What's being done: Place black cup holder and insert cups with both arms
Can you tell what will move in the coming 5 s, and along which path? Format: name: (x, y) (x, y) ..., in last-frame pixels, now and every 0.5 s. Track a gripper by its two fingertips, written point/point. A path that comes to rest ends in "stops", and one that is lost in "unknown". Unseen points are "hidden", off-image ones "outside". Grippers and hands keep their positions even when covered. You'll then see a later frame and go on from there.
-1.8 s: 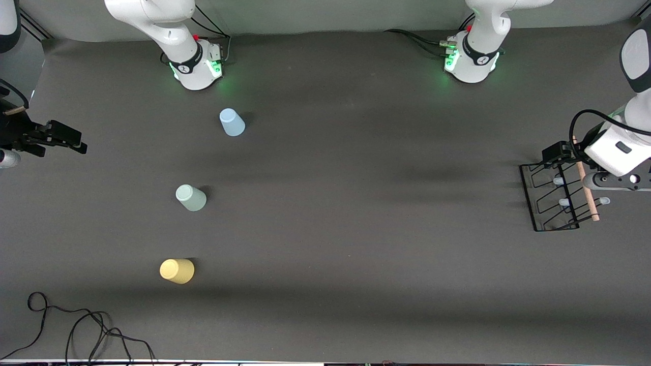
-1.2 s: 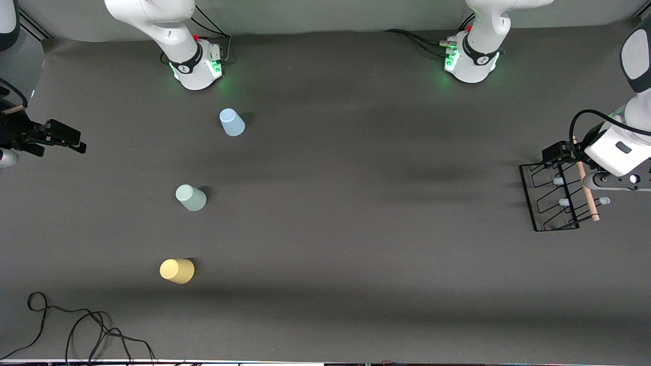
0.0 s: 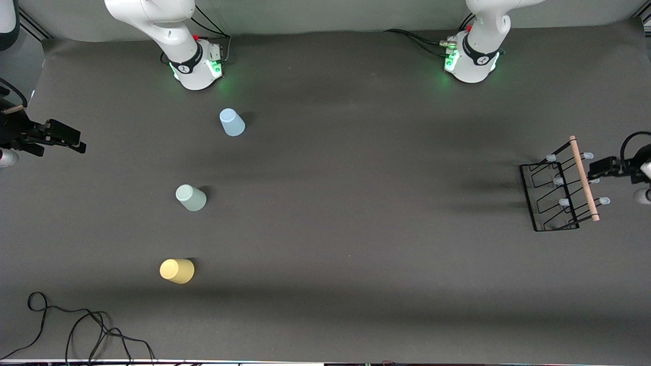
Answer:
black wire cup holder with wooden handle: (561, 190) (561, 190) (561, 190) (558, 190) (509, 188) (460, 187) (412, 185) (374, 179) (336, 174) (309, 171) (309, 171)
robot's left gripper: (591, 176)/(631, 179) (576, 191)/(612, 196) (570, 188)/(597, 192) (577, 191)/(583, 192) (569, 191)/(575, 192) (505, 194)/(511, 194) (411, 187)/(417, 187) (337, 175)/(342, 174) (306, 166)/(311, 166) (293, 170)/(318, 169) (344, 174)/(380, 172)
robot's right gripper: (45, 152)/(83, 150) (45, 152)/(83, 150) (43, 152)/(82, 149) (44, 152)/(82, 149) (43, 152)/(82, 149) (39, 151)/(78, 149) (40, 152)/(79, 149) (44, 152)/(83, 149) (88, 137)/(125, 133) (114, 133)/(147, 129) (146, 170)/(174, 167)

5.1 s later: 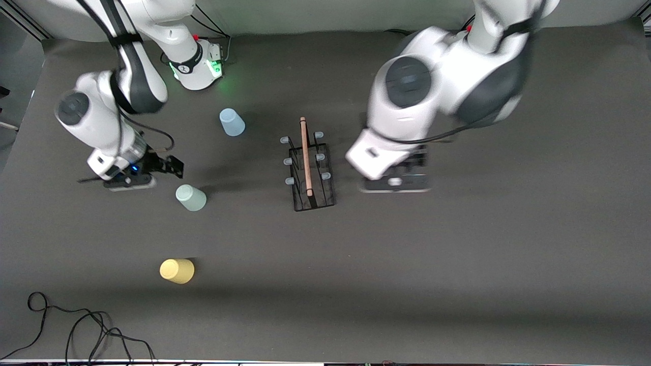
pale green cup: (191, 197) (191, 198) (188, 196) (169, 180) (158, 144) (244, 120) (272, 131) (283, 142) (288, 149) stops
robot's left gripper: (368, 169)/(405, 168) (508, 154)/(553, 158) (537, 165)/(578, 166) (528, 161)/(568, 163) stops
robot's right gripper: (153, 179)/(180, 177) (172, 194)/(198, 191) (179, 195)/(197, 193) (147, 174)/(168, 174) (141, 132)/(164, 140) (235, 104)/(252, 118) (266, 118)/(281, 132) (278, 131)/(292, 144) (282, 136)/(297, 151) (262, 122)/(283, 144) (175, 154)/(207, 167)

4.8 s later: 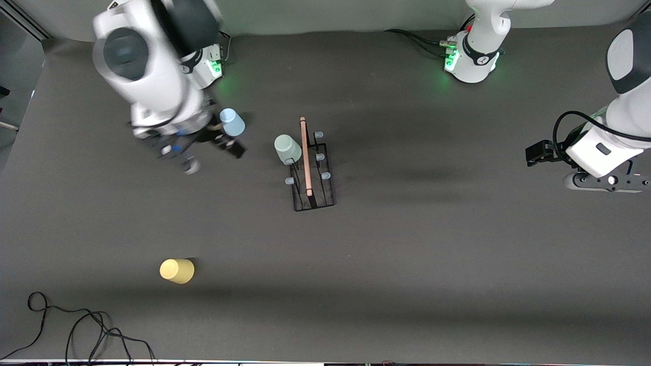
yellow cup: (177, 270) (177, 270) (177, 270) (177, 270) (177, 270) (176, 269) (130, 242) (138, 181) (194, 181) (251, 182) (284, 184)
robot's right gripper: (207, 137)/(236, 155) (112, 195)/(149, 198) (117, 247)/(152, 244) (143, 272)/(173, 268) (158, 274)/(186, 271) (165, 270)/(184, 268) (119, 244)/(142, 242) (126, 175)/(151, 179) (246, 146)/(266, 161) (276, 163)/(292, 178) (276, 174)/(291, 188)

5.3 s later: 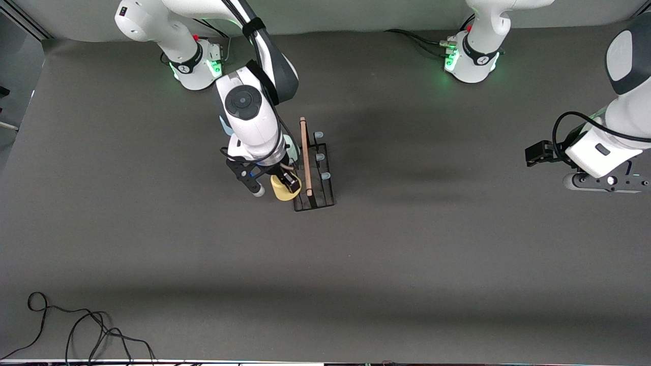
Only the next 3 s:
robot's right gripper: (278, 176)/(292, 190) (288, 177)/(303, 193) (277, 161)/(297, 184) (217, 133)/(246, 152) (133, 140)/(168, 148) (63, 149)/(102, 149) (48, 151)/(87, 151)

